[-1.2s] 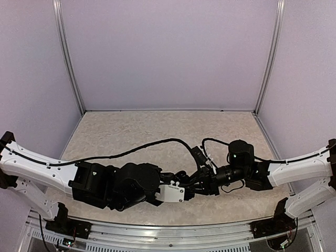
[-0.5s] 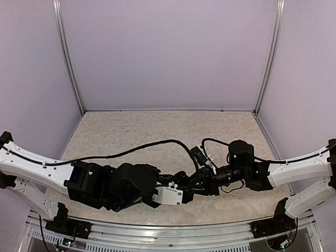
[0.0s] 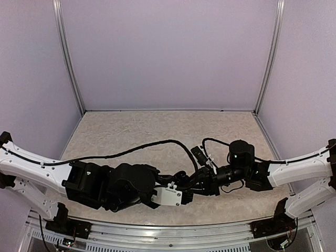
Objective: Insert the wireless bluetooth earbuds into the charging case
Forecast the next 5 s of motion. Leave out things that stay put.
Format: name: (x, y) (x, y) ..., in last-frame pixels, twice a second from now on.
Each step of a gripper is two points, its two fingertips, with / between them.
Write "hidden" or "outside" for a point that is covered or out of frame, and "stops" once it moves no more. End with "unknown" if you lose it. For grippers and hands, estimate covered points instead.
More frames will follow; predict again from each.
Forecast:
black round charging case: (182, 178) (182, 179) (182, 181) (182, 183) (182, 186) (189, 174) (194, 168) (192, 166) (189, 162) (187, 156) (184, 150)
robot's left gripper: (171, 179)/(171, 179) (173, 181)/(173, 181) (173, 184)/(173, 184) (174, 189)/(174, 189) (173, 187)/(171, 193) (161, 159)/(167, 195) (163, 149)/(175, 183) (176, 152)/(187, 184) (184, 162)/(190, 192) (186, 168)/(189, 196) (158, 134)/(178, 159)
robot's right gripper: (182, 189)/(182, 186) (183, 189)/(182, 186) (183, 194)/(181, 190) (183, 196)/(182, 192) (184, 197)/(182, 193) (189, 186)/(188, 182) (195, 177)/(193, 172) (192, 179)/(190, 173) (191, 180)/(189, 174) (190, 181)/(188, 176) (185, 158)/(186, 156)

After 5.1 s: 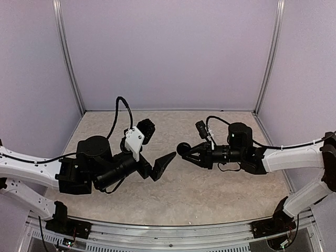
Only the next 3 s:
black round charging case: (184, 149) (176, 148) stops
robot's left gripper: (153, 131)/(175, 153) (132, 124)/(158, 136) (130, 127)/(155, 138) (127, 128)/(152, 136) (125, 125)/(149, 127) (109, 120)/(129, 115) (111, 134)/(130, 131)
robot's right gripper: (183, 156)/(185, 154) (175, 157)/(177, 156) (172, 155)/(174, 155) (173, 156)/(179, 155) (177, 148)/(187, 147) (197, 123)/(211, 118) (219, 142)/(235, 138)

